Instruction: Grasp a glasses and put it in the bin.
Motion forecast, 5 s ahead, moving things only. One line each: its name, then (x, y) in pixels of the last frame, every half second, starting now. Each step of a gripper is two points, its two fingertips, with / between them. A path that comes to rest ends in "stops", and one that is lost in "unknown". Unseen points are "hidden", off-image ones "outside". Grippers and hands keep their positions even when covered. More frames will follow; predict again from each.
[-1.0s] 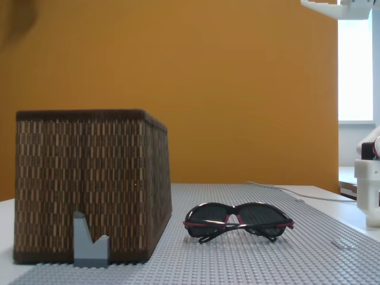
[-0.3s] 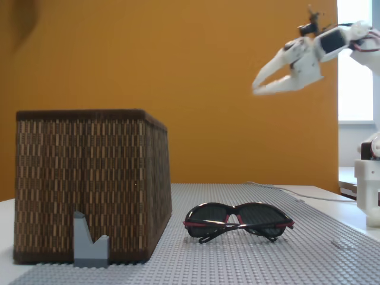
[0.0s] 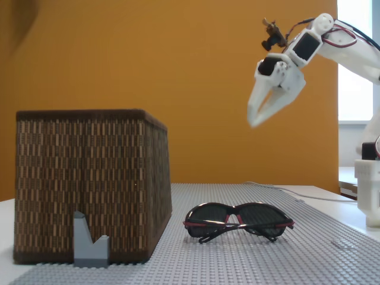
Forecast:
black and red sunglasses: (238, 221) (238, 221) (238, 221) (242, 219) (236, 216) (268, 229) (276, 233) (276, 233) (273, 229) (239, 136) (196, 95)
gripper: (251, 128)/(251, 128) (288, 168)/(288, 168) (291, 209)/(281, 208) (281, 213)/(280, 213) (273, 202)/(272, 201) (249, 134)/(249, 134) (273, 198)/(252, 186) (301, 206)/(285, 195) (304, 225)/(303, 224) (266, 150)/(266, 150) (220, 96)/(220, 96)

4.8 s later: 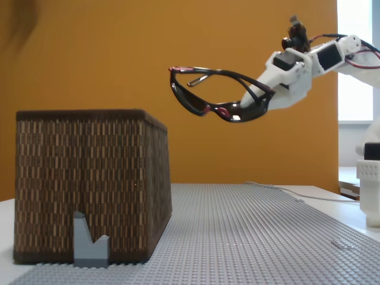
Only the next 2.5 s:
black and red sunglasses: (222, 96) (158, 95) (132, 110) hidden hidden hidden
gripper: (242, 110)/(242, 110) (181, 96)/(181, 96) (155, 135)/(155, 135) (162, 131)/(131, 97) (217, 35)/(217, 35) outside

